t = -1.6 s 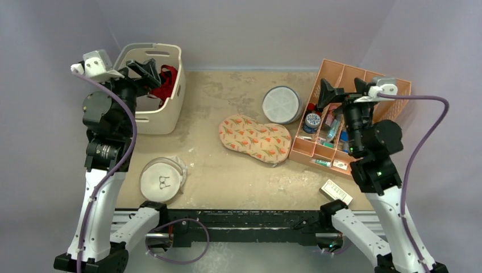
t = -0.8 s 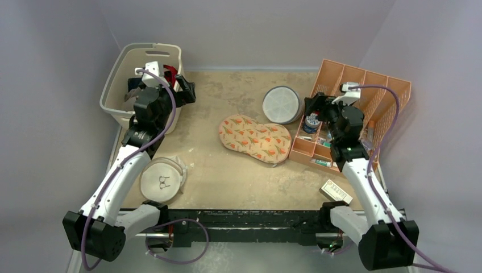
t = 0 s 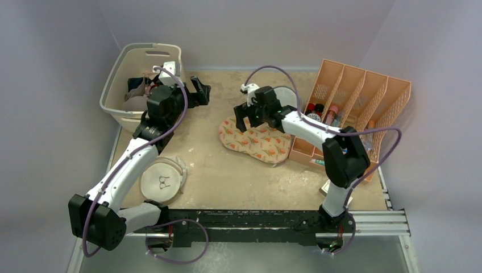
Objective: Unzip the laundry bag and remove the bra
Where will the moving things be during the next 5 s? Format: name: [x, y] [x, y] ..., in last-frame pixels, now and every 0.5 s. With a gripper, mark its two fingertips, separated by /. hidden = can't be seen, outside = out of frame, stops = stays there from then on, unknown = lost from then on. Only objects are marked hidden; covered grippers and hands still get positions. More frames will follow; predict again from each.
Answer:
carrot-print laundry bag: [255, 140] [245, 141] [234, 143] [222, 149] [222, 149] [223, 147] [228, 139] [233, 131] [235, 128] stops
robot's left gripper: [187, 88]/[210, 87] [185, 88]/[208, 86] [183, 87]/[206, 85] [182, 87]/[205, 85] [184, 88]/[207, 86] [188, 90]/[211, 89] [214, 95]/[234, 103] [239, 138]/[247, 157] [238, 142]/[243, 156] [241, 144]/[244, 151] [242, 140]/[242, 141]
robot's right gripper: [238, 126]/[254, 117] [251, 140]/[268, 130] [235, 143]/[250, 136] [220, 135]/[234, 130] [246, 151]/[260, 147] [246, 156]/[252, 156] [248, 145]/[248, 145] [258, 132]/[258, 132] [258, 133]/[258, 133] [257, 131]/[257, 131] [259, 128]/[262, 128]

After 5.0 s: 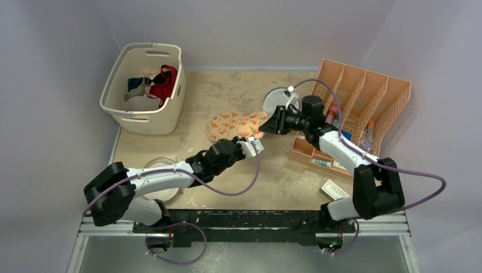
robot's left gripper: [242, 140]/[242, 141] [239, 124]/[240, 125] [235, 121]/[236, 122] stops
robot's right gripper: [259, 128]/[262, 128] [264, 112]/[277, 105] [242, 134]/[251, 128] [240, 126]/[243, 125] [240, 126]/[242, 125] [244, 126]/[244, 126] [259, 122]/[259, 122] [265, 117]/[272, 114] [253, 141]/[260, 128] [250, 123]/[257, 112] [250, 117]/[255, 110]

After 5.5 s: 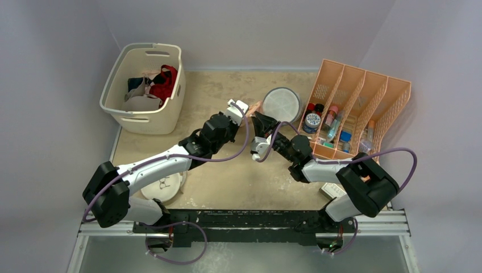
carrot-print laundry bag: [234, 121] [234, 121] [234, 121] [232, 121] [231, 124] [230, 127] [229, 129] [228, 129] [230, 128] [235, 127] [234, 128]
robot's left gripper: [235, 121]/[236, 122] [235, 121]/[236, 122] [235, 121]/[236, 122] [235, 121]/[236, 122] [237, 124]/[238, 125] [242, 126]/[252, 135] [243, 126]/[250, 132] [246, 130]/[247, 131] [246, 131]/[247, 131] [243, 127]/[248, 132] [247, 126]/[255, 135]
robot's right gripper: [252, 115]/[254, 112] [252, 116]/[253, 114] [252, 116]/[252, 115] [253, 114]/[253, 114] [265, 117]/[265, 117] [259, 122]/[259, 122] [254, 128]/[254, 128] [253, 129]/[253, 129] [261, 120]/[261, 120] [264, 121]/[264, 121] [252, 133]/[252, 133]

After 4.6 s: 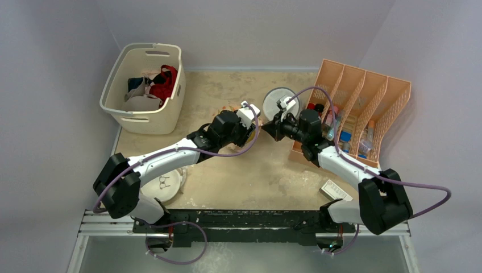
carrot-print laundry bag: [236, 127] [234, 129] [231, 131] [231, 132] [232, 133] [234, 133] [236, 133] [236, 134] [235, 135] [239, 139] [246, 143]
yellow bra: [242, 133] hidden hidden hidden hidden hidden hidden [237, 142] [234, 145] [238, 147] [243, 151]
robot's left gripper: [244, 127]/[251, 134] [248, 127]/[255, 135] [244, 132]/[248, 136] [242, 133]/[243, 134] [240, 136]/[241, 137] [238, 135]/[241, 139] [237, 126]/[247, 134] [241, 128]/[250, 134] [239, 134]/[241, 135] [240, 136]/[240, 137] [239, 138]/[240, 139]
robot's right gripper: [262, 126]/[262, 126] [251, 133]/[251, 133] [250, 134]/[250, 134] [249, 134]/[249, 134] [254, 129]/[254, 129] [256, 127]/[256, 127] [253, 125]/[253, 125] [250, 127]/[250, 127] [246, 130]/[246, 130] [248, 128]/[248, 128] [261, 124]/[261, 124]

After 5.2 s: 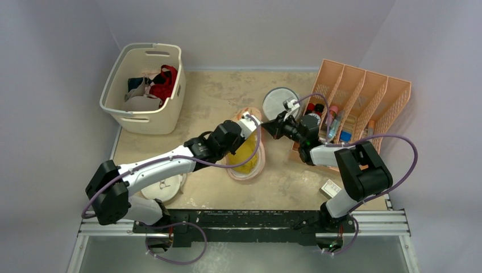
carrot-print laundry bag: [246, 144] [237, 149] [231, 154] [231, 156] [239, 156] [242, 153] [235, 160] [241, 155] [246, 152] [240, 149] [233, 148]
yellow bra: [243, 152] [235, 157] [227, 161] [228, 162] [237, 159] [239, 157] [233, 163] [239, 159] [243, 157] [237, 153] [230, 151]
robot's left gripper: [237, 136]/[238, 137] [233, 133]/[242, 142] [230, 132]/[235, 136] [234, 135]/[235, 136] [234, 133]/[234, 133] [234, 132]/[241, 138] [237, 129]/[246, 137] [242, 123]/[255, 133] [254, 126]/[267, 131] [258, 127]/[259, 127] [251, 133]/[252, 134]
robot's right gripper: [262, 123]/[262, 123] [253, 126]/[253, 126] [244, 133]/[244, 133] [246, 132]/[246, 132] [266, 125]/[266, 125] [265, 123]/[265, 123] [255, 129]/[255, 129] [264, 121]/[264, 121] [266, 121]/[266, 121] [266, 121]/[266, 121] [272, 121]/[272, 121]

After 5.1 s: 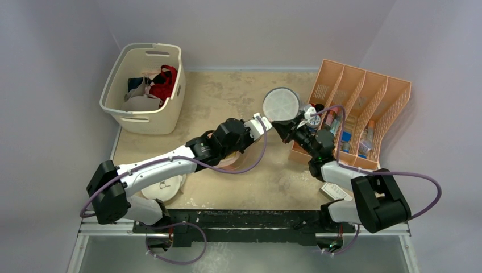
carrot-print laundry bag: [232, 149] [237, 147] [241, 146] [234, 140] [233, 140] [232, 143] [231, 146] [239, 149] [236, 149] [228, 152] [219, 158]
robot's left gripper: [251, 132]/[252, 134] [258, 132]/[267, 144] [259, 127]/[269, 135] [257, 132]/[258, 133] [255, 130]/[256, 131] [252, 133]/[252, 134] [246, 128]/[255, 137] [226, 111]/[242, 120] [198, 105]/[217, 107] [187, 105]/[206, 106] [175, 103]/[195, 102]
robot's right gripper: [272, 121]/[272, 121] [271, 122]/[271, 122] [263, 126]/[263, 126] [263, 127]/[263, 127] [265, 123]/[265, 123] [263, 121]/[263, 121] [260, 123]/[260, 123] [264, 123]/[275, 119] [251, 130]/[264, 124] [224, 149]/[234, 142] [226, 145]/[237, 132]

